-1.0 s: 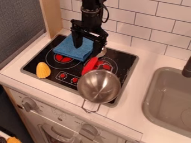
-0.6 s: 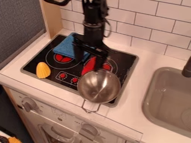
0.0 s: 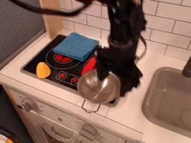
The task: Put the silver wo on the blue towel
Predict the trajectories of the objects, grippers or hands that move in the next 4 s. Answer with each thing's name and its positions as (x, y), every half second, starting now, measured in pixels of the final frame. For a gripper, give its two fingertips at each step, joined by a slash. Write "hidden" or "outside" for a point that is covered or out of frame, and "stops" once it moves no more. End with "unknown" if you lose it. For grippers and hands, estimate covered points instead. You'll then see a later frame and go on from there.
silver wok: (99, 87) (104, 87) (107, 86) (104, 86) (101, 84) (96, 57) (87, 36) (79, 36) (72, 37)
black robot gripper: (101, 79)/(122, 96) (107, 97)/(124, 113) (110, 102)/(119, 110) (112, 97)/(118, 103) (111, 88)/(115, 92) (103, 52)/(108, 56) (93, 30)/(97, 33) (86, 31)/(90, 33) (78, 32)/(82, 34)

